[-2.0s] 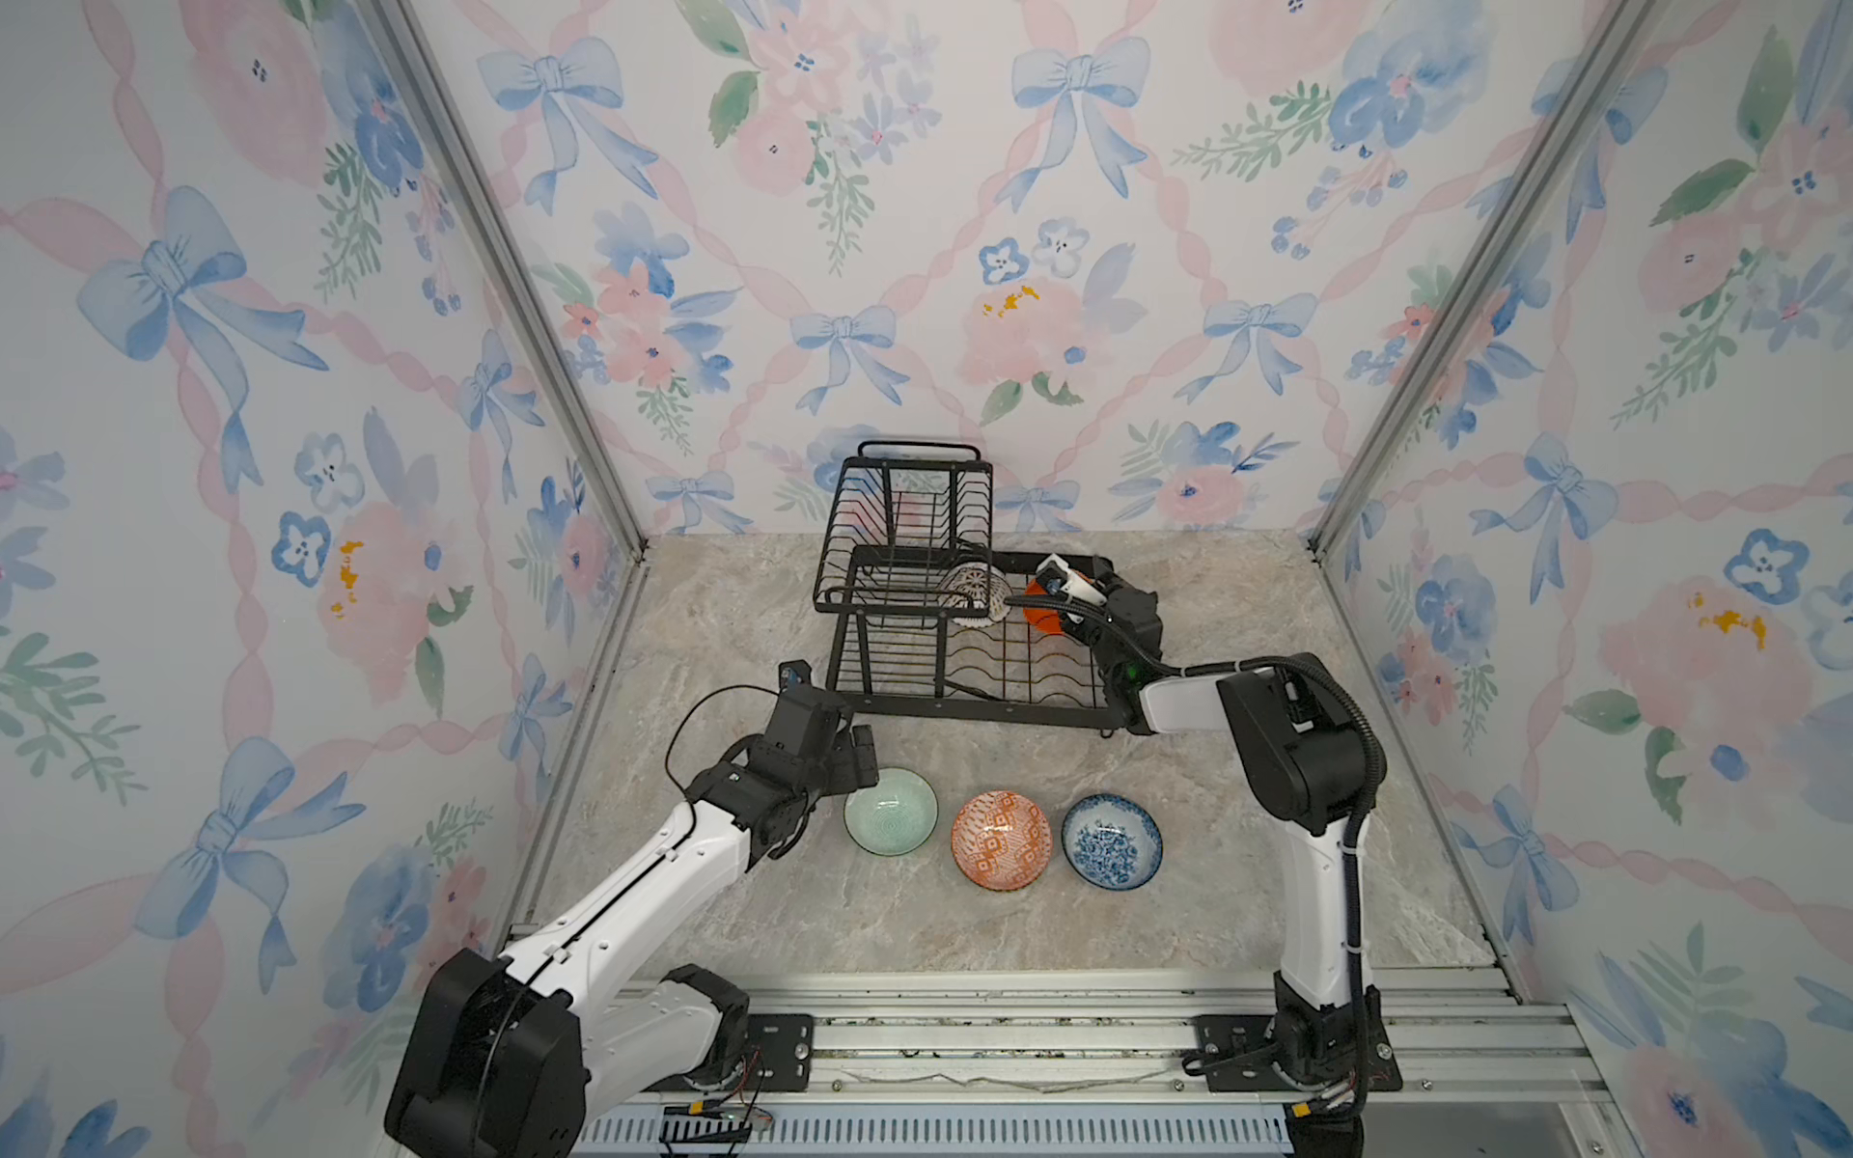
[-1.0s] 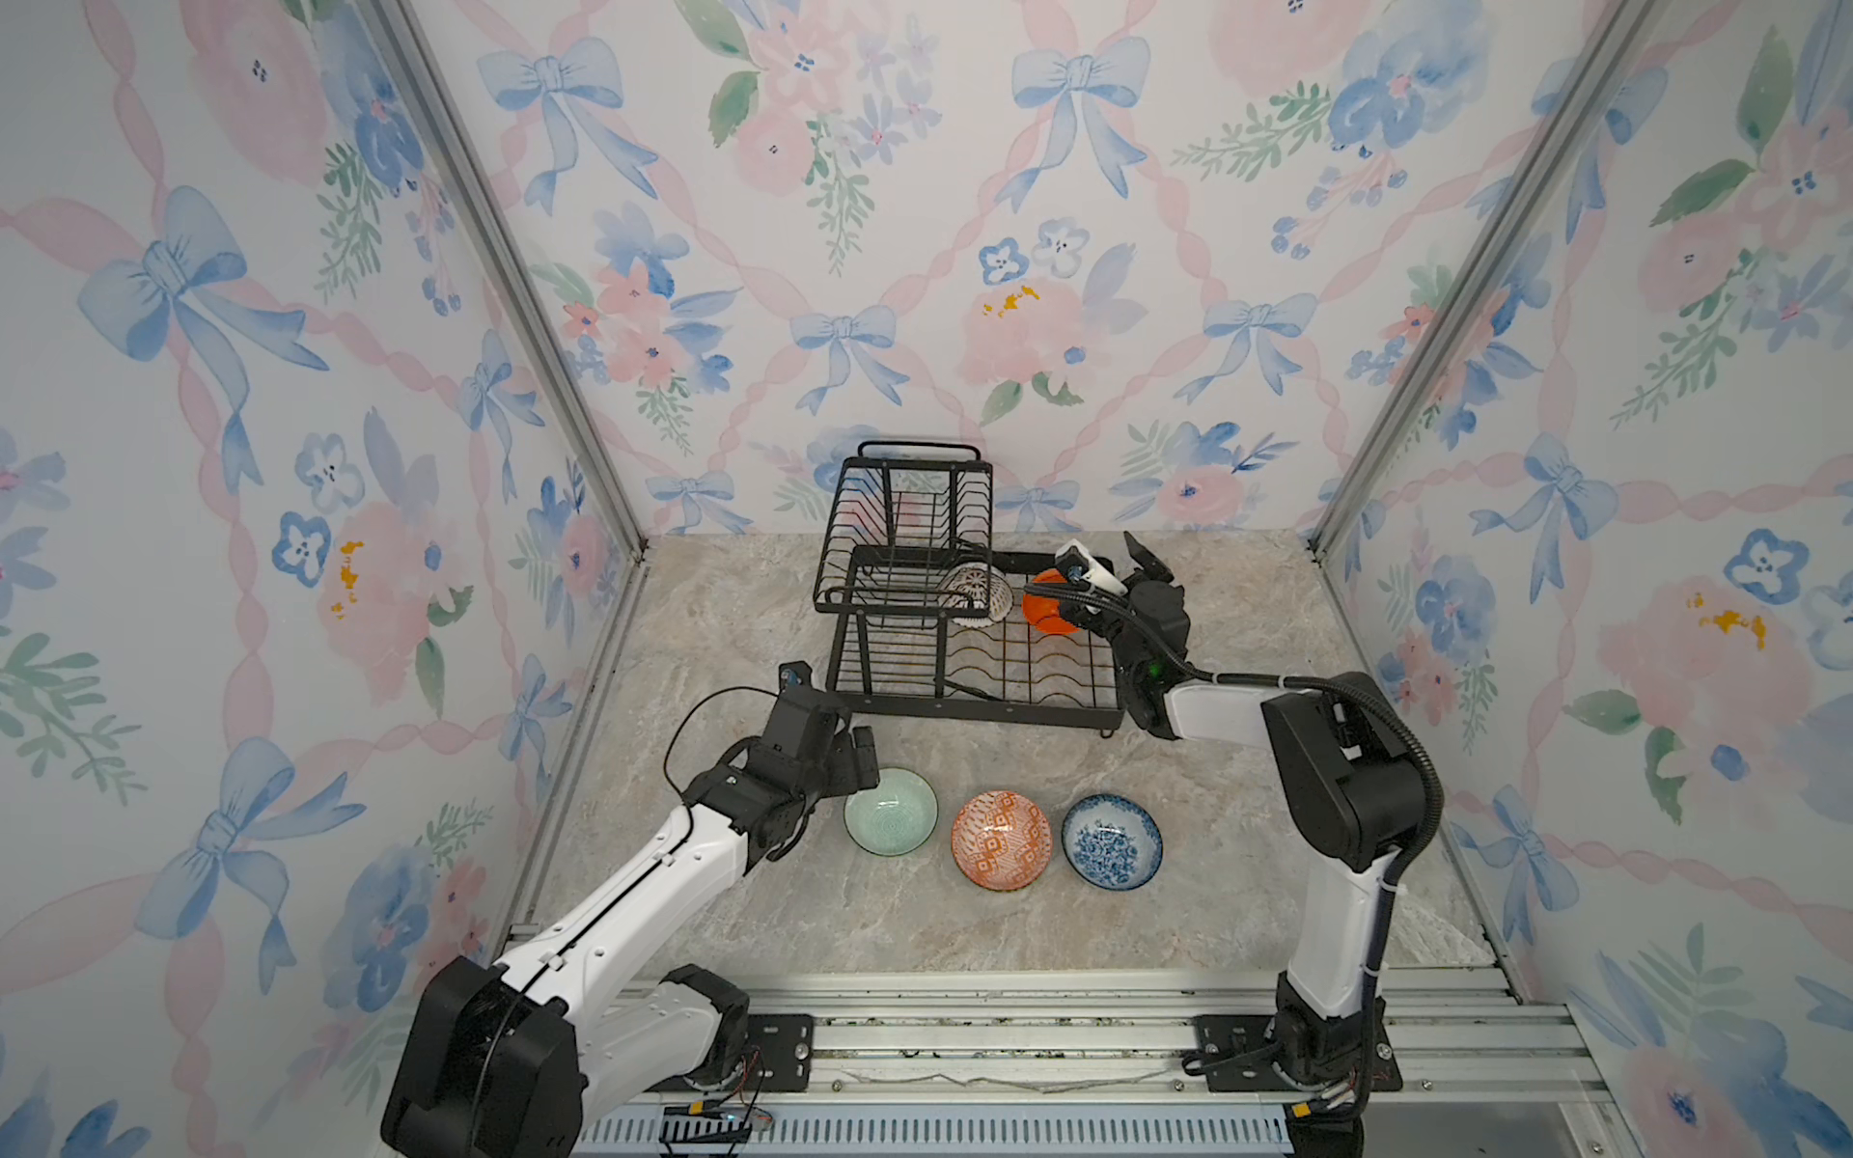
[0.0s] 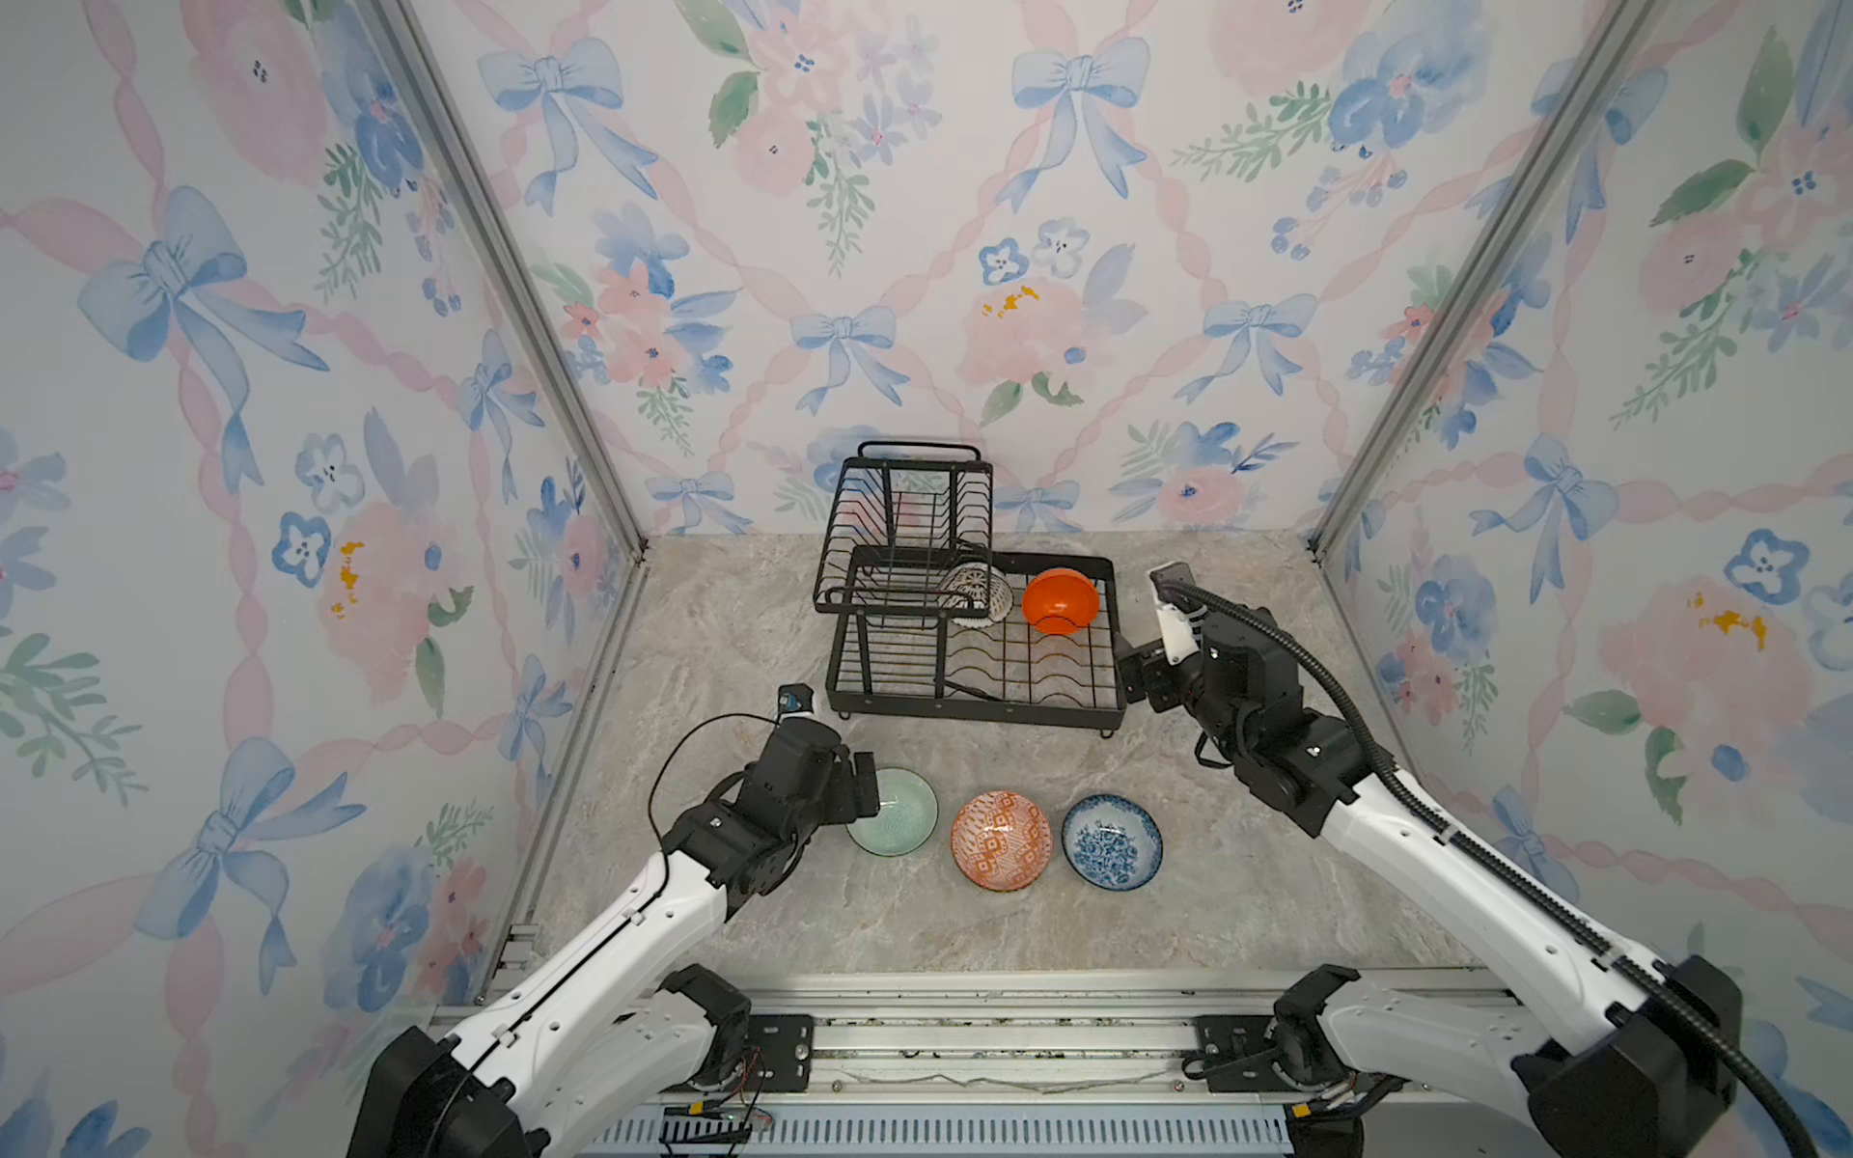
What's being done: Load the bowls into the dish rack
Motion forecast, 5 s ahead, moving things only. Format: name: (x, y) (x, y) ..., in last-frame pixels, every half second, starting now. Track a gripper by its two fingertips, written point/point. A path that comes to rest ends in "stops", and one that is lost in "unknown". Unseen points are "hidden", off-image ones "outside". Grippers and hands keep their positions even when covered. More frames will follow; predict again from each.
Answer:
plain mint green bowl: (892, 811) (892, 811) (892, 811) (892, 811) (892, 811) (894, 814) (896, 818) (898, 822) (895, 821) (910, 807) (929, 769)
left gripper: (874, 808)/(869, 761) (892, 836)/(890, 790) (893, 849)/(895, 802) (885, 853)/(892, 807) (880, 856)/(888, 812) (880, 851)/(885, 818) (880, 847)/(883, 824) (879, 845)/(882, 829) (878, 845)/(881, 831) (895, 834)/(898, 820) (918, 800)/(921, 788)
right gripper: (1123, 677)/(1184, 643) (1158, 740)/(1178, 762) (1157, 753)/(1163, 791) (1137, 739)/(1143, 776) (1122, 728)/(1128, 763) (1118, 724)/(1124, 757) (1115, 720)/(1121, 753) (1115, 718)/(1121, 753) (1116, 716)/(1121, 752) (1118, 708)/(1123, 747) (1115, 701)/(1120, 740)

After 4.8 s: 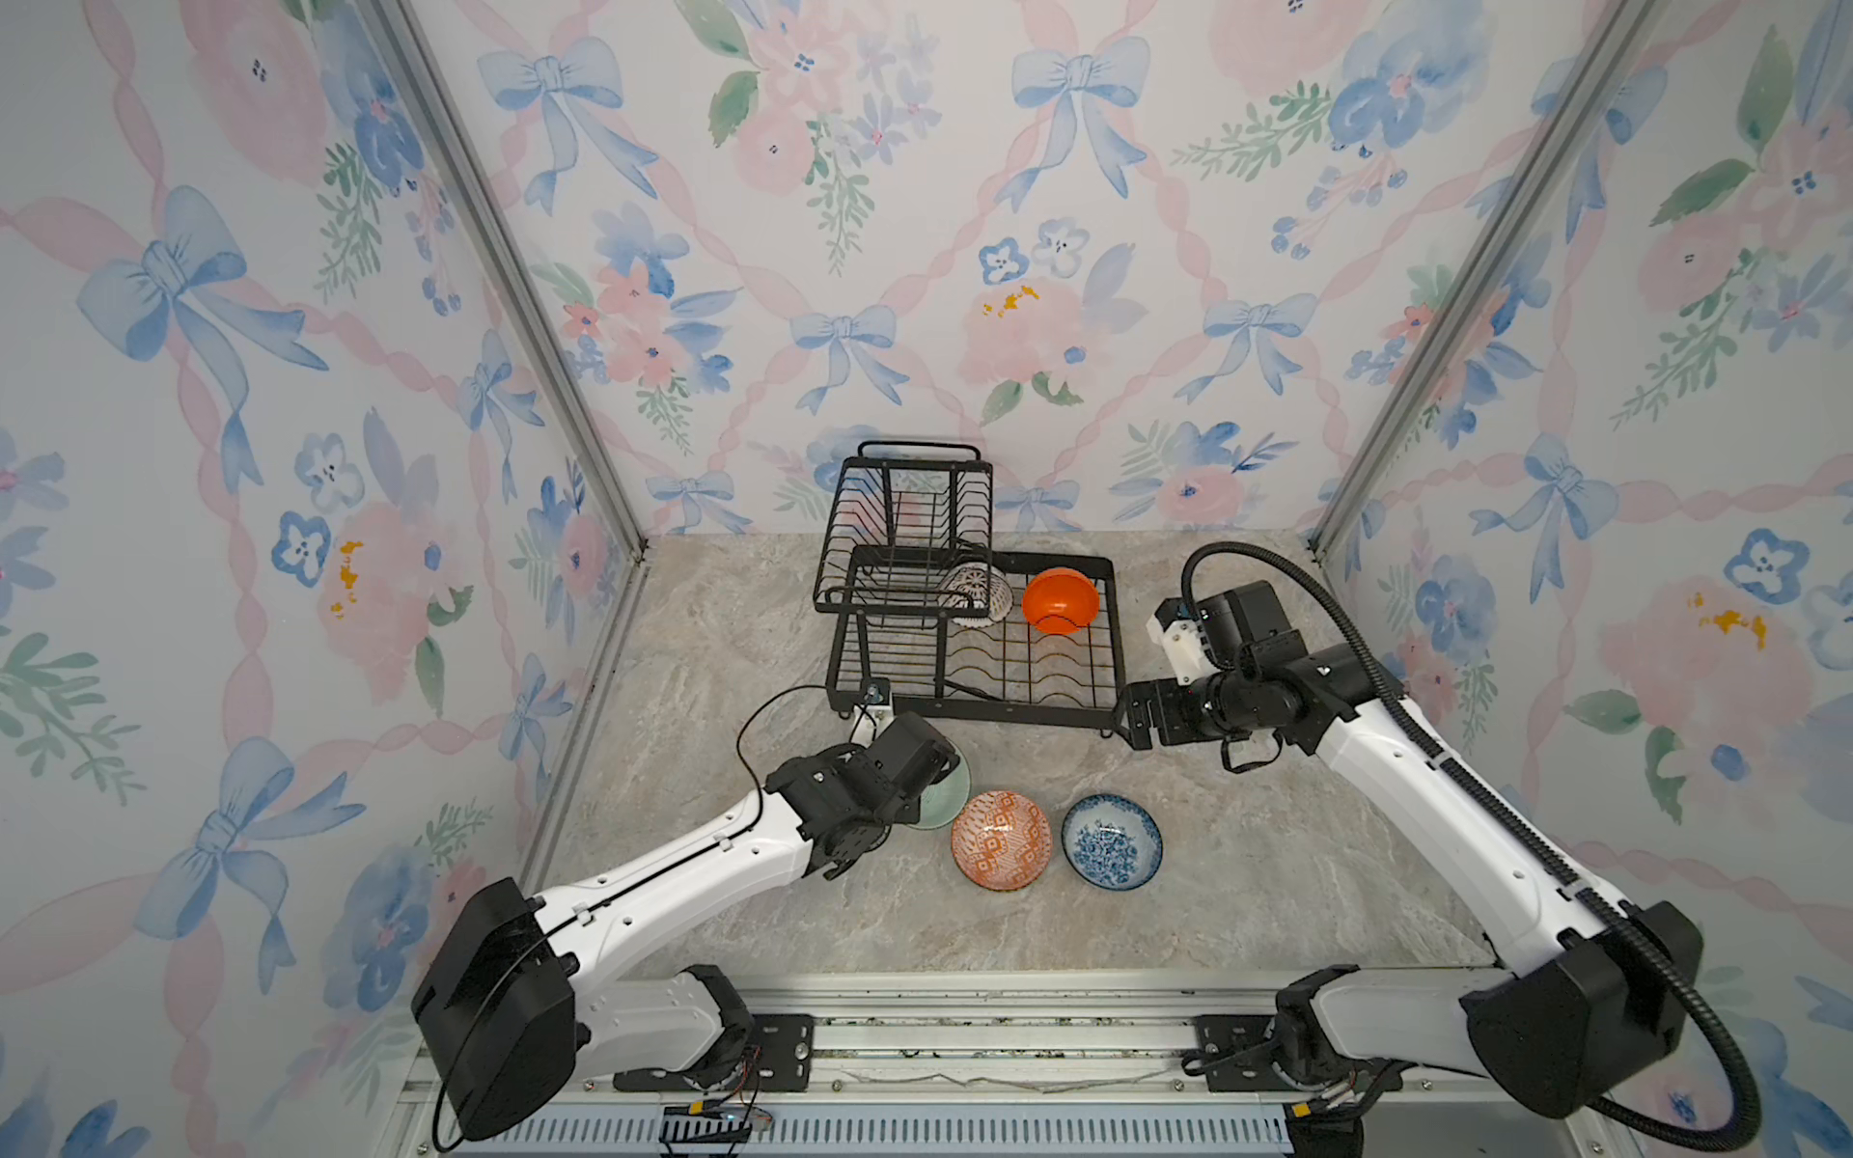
plain mint green bowl: (924, 782) (941, 744) (992, 733) (1039, 719) (1050, 715) (1054, 715) (1057, 715) (1076, 705) (1079, 674) (1042, 635) (1013, 636)
left gripper: (912, 811)/(915, 799) (929, 779)/(932, 767) (980, 768)/(983, 757) (1025, 754)/(1028, 742) (1036, 753)/(1039, 741) (1037, 753)/(1039, 741) (1039, 753)/(1042, 741) (1043, 758)/(1051, 721) (1010, 763)/(1015, 715) (953, 778)/(955, 731) (919, 789)/(918, 740)
right gripper: (1118, 701)/(1123, 741) (1109, 701)/(1115, 738) (1091, 695)/(1096, 732) (1072, 689)/(1078, 727) (1082, 692)/(1085, 724) (1088, 697)/(1091, 718) (1091, 700)/(1094, 715) (1112, 696)/(1115, 710) (1115, 674)/(1118, 688) (1071, 648)/(1075, 661) (1036, 649)/(1041, 660)

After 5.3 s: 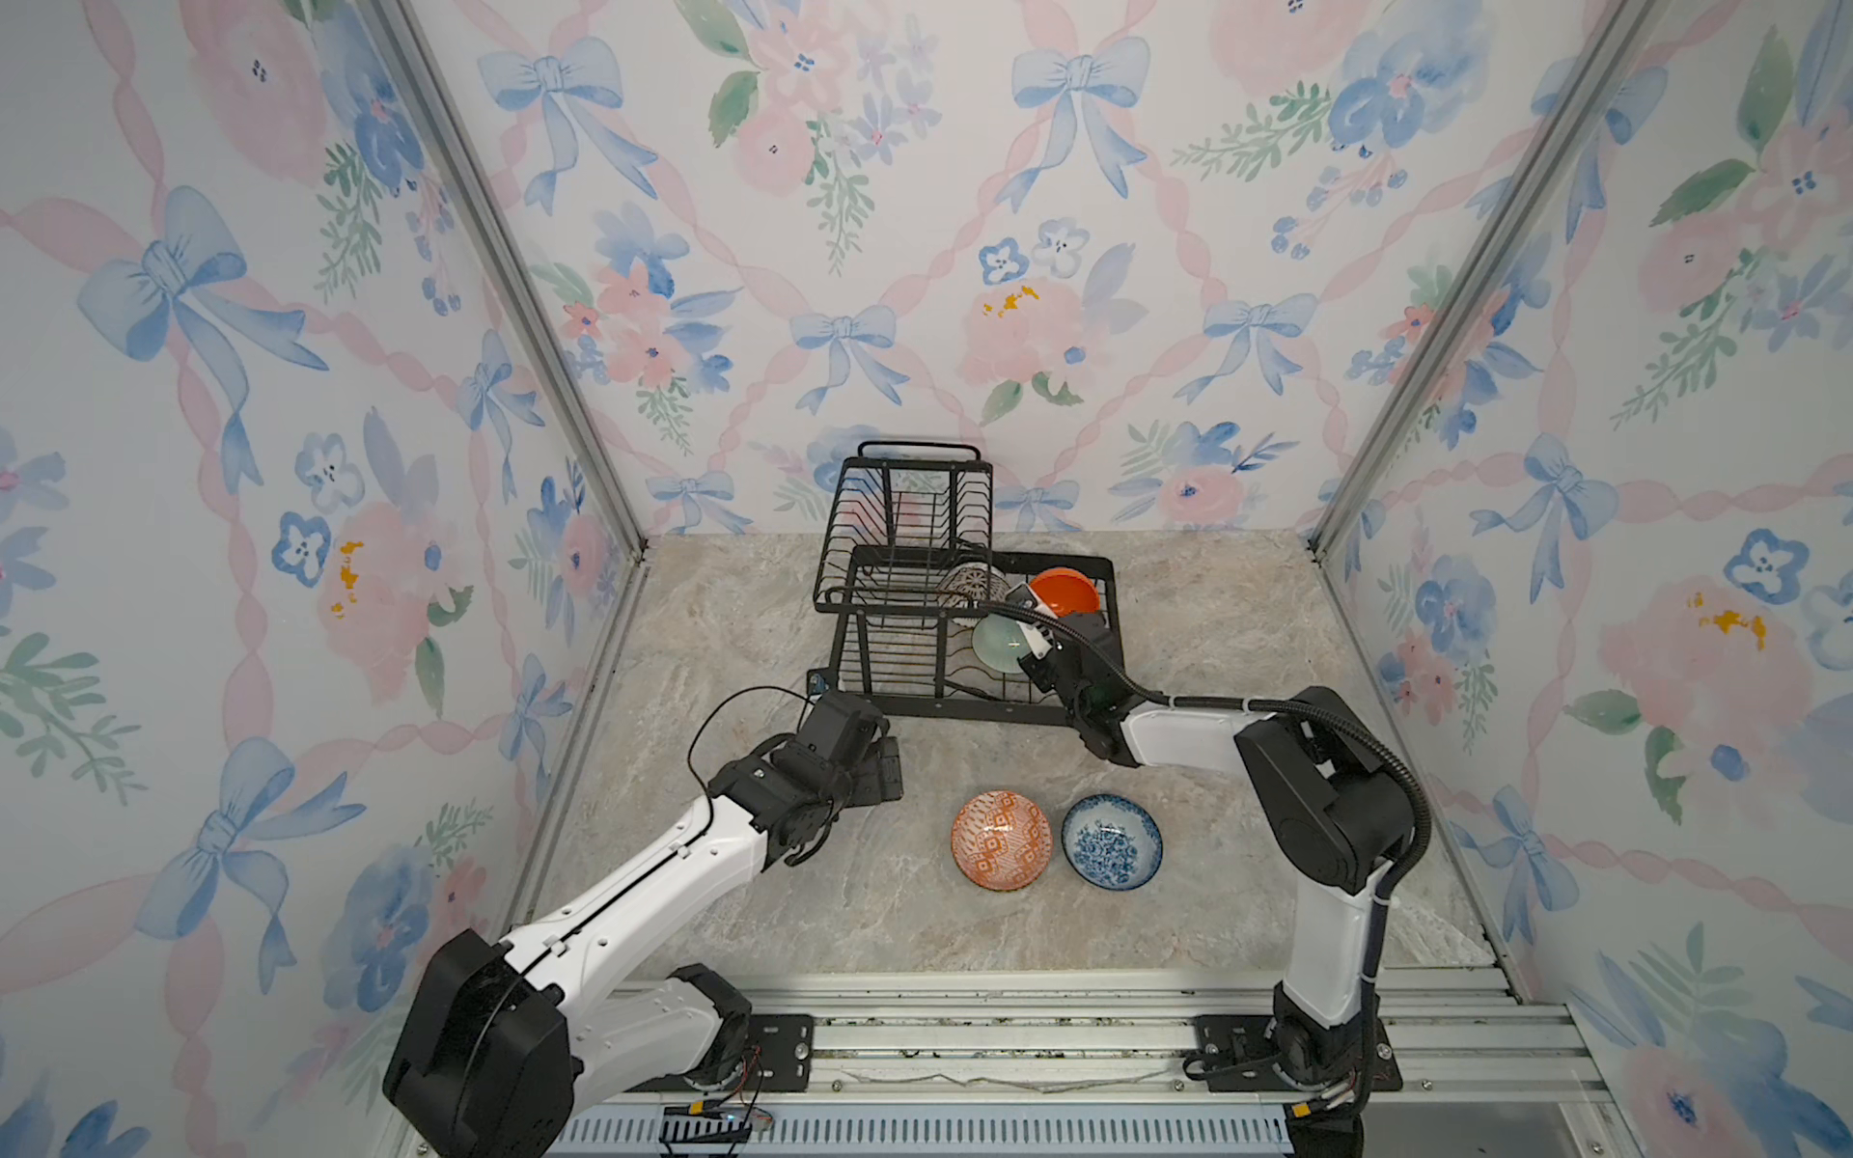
left gripper: (898, 793)/(895, 744) (895, 793)/(892, 744) (893, 795)/(890, 746) (889, 795)/(886, 746) (889, 793)/(886, 744) (885, 798)/(882, 749) (881, 803)/(878, 754) (877, 808)/(874, 759) (877, 810)/(874, 761) (912, 816)/(914, 765) (944, 826)/(953, 776)
right gripper: (1022, 657)/(1028, 666) (996, 654)/(1005, 660) (986, 656)/(994, 662) (981, 659)/(990, 661) (979, 663)/(990, 657) (970, 669)/(1012, 640) (960, 675)/(1035, 622) (956, 677)/(1059, 607) (974, 659)/(1084, 601) (1051, 660)/(1141, 599) (1115, 691)/(1177, 647)

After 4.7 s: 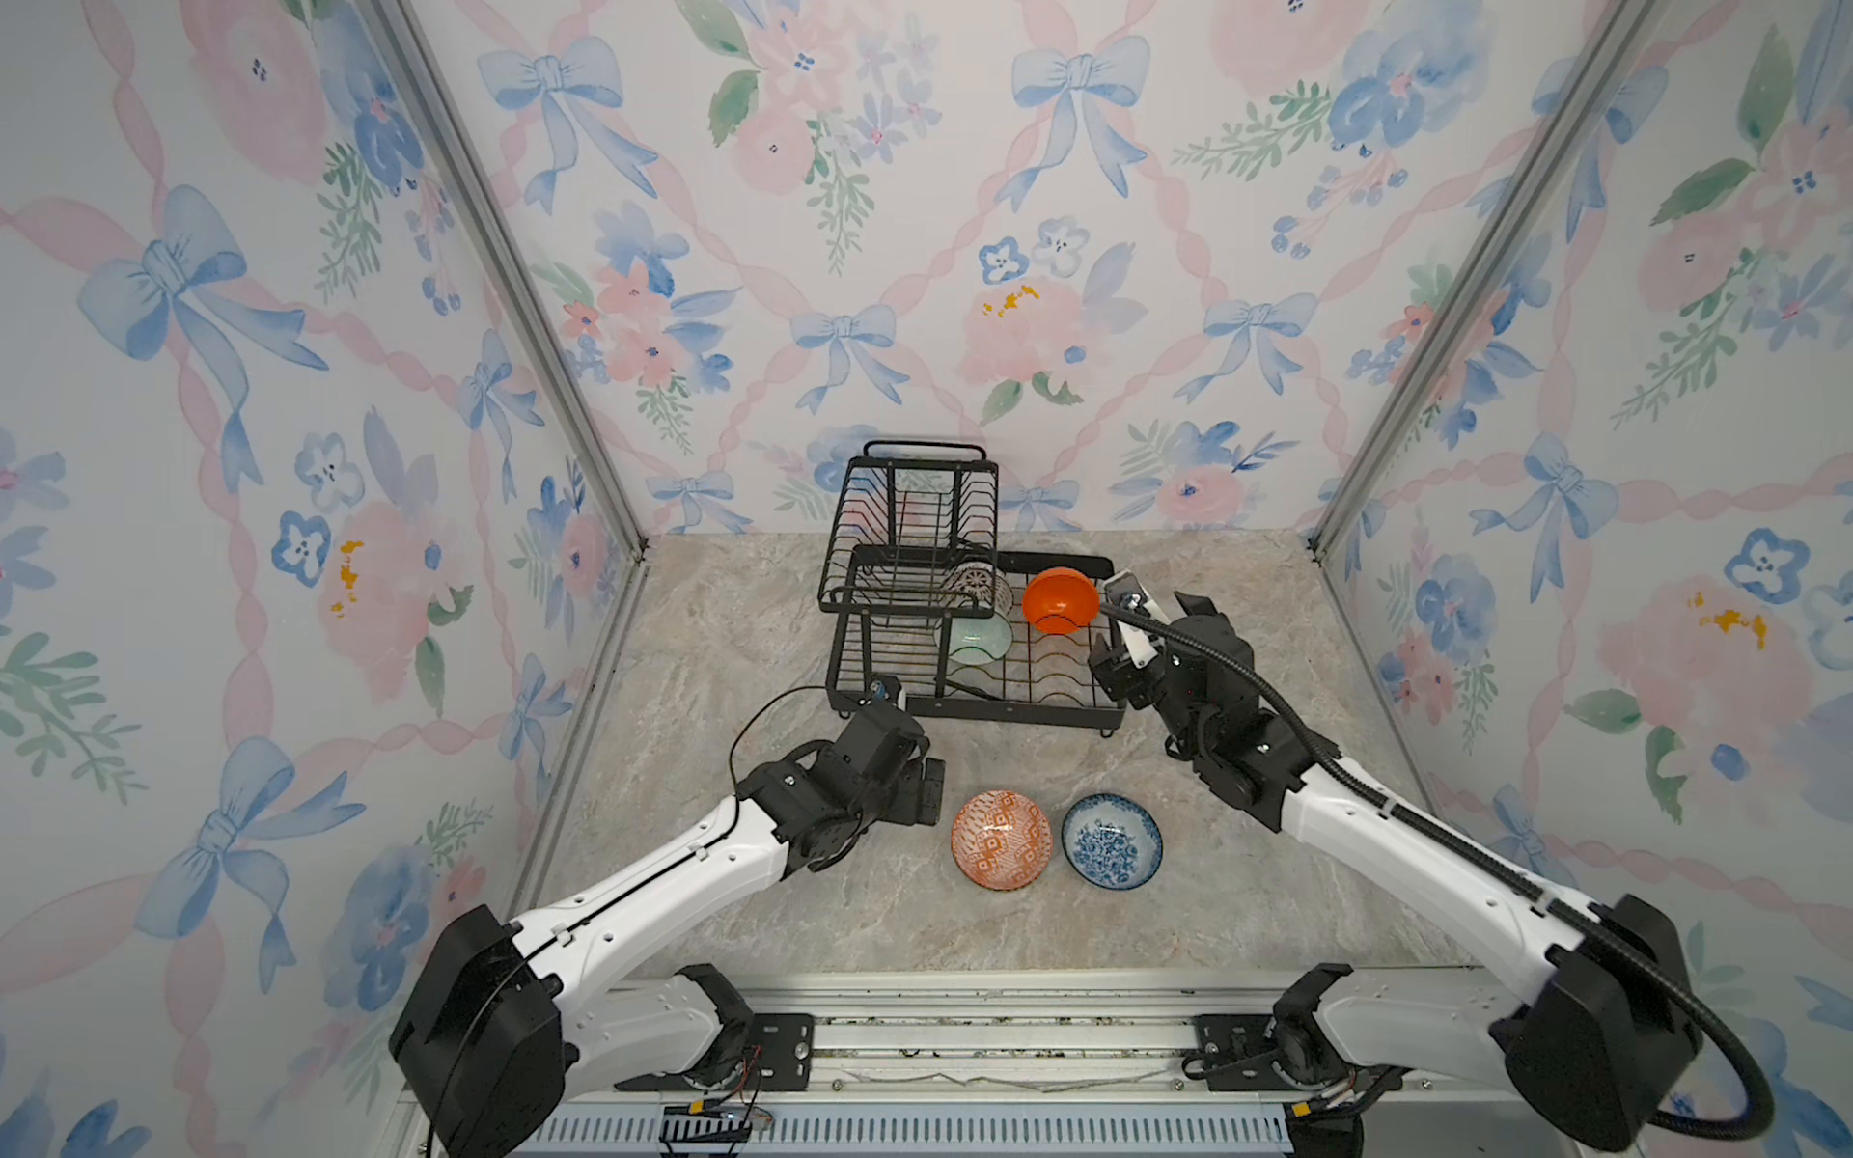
orange and white patterned bowl: (1002, 840) (1002, 840) (1002, 840) (1002, 840) (1009, 830) (1008, 828) (1005, 828) (1005, 828) (1009, 828) (1029, 807) (1052, 781)
left gripper: (935, 819)/(941, 767) (951, 830)/(960, 782) (966, 841)/(980, 796) (982, 851)/(999, 811) (982, 846)/(994, 820) (983, 843)/(993, 821) (984, 840)/(993, 820) (987, 840)/(996, 819) (987, 840)/(996, 822) (1002, 824)/(1011, 808) (1021, 806)/(1030, 791)
right gripper: (1097, 666)/(1173, 599) (1127, 707)/(1180, 678) (1157, 749)/(1188, 758) (1187, 790)/(1196, 837) (1189, 790)/(1198, 839) (1188, 791)/(1196, 841) (1185, 793)/(1194, 842) (1184, 793)/(1193, 842) (1184, 793)/(1193, 842) (1174, 789)/(1189, 839) (1161, 783)/(1185, 835)

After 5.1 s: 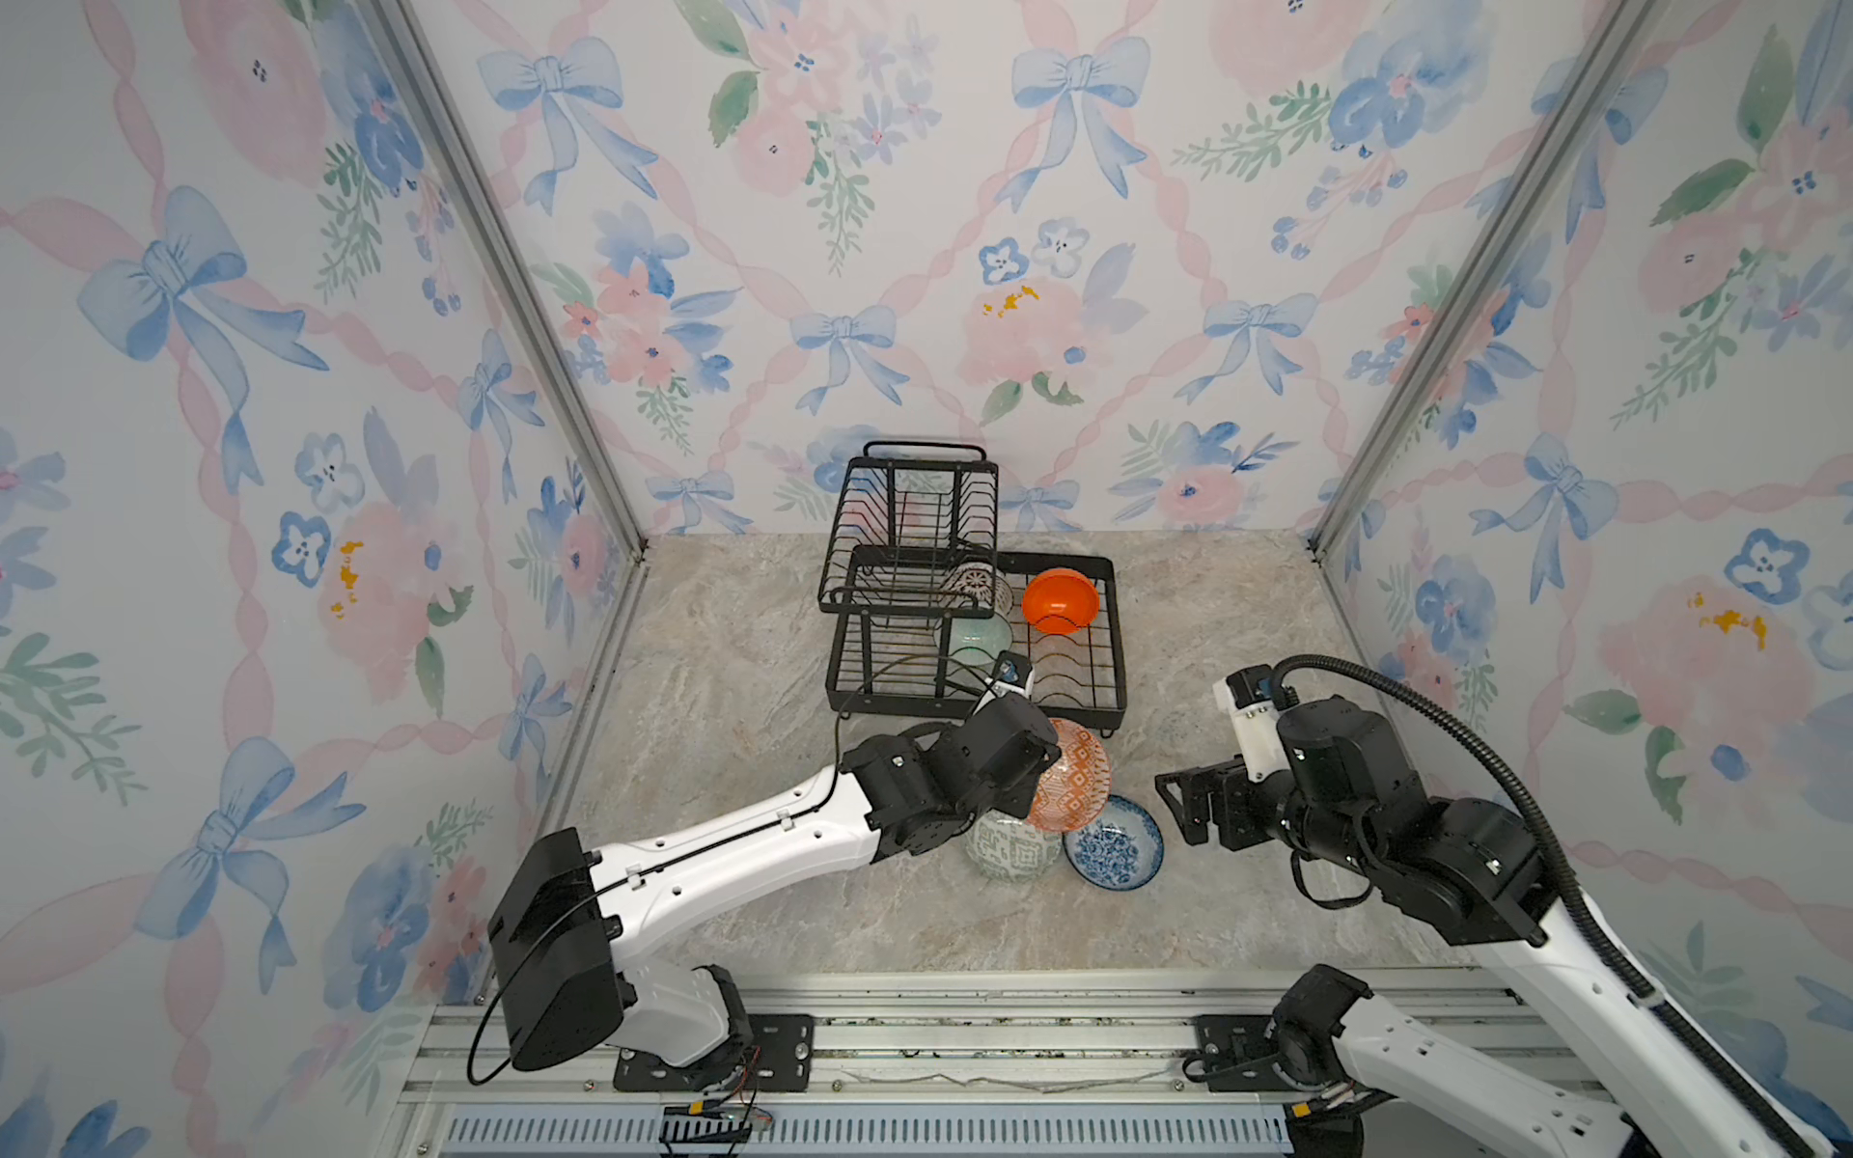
orange and white patterned bowl: (1057, 776) (1089, 744) (1103, 745) (1108, 750) (1107, 750) (1116, 747) (1119, 730) (1097, 702) (1078, 663) (1064, 643) (1051, 628)
left gripper: (1025, 802)/(1034, 787) (1049, 782)/(1058, 768) (1060, 785)/(1069, 771) (1065, 790)/(1074, 776) (1067, 791)/(1075, 775) (1072, 791)/(1085, 753) (1028, 782)/(1043, 719) (934, 775)/(938, 718) (896, 767)/(896, 714) (881, 765)/(881, 713) (871, 767)/(871, 715)
right gripper: (1158, 782)/(1184, 834) (1127, 757)/(1153, 805) (1129, 741)/(1153, 786) (1137, 734)/(1157, 769) (1142, 736)/(1154, 755) (1152, 735)/(1160, 746) (1158, 713)/(1167, 725) (1134, 695)/(1143, 706) (1103, 670)/(1112, 679) (1086, 655)/(1094, 662) (1071, 645)/(1080, 651)

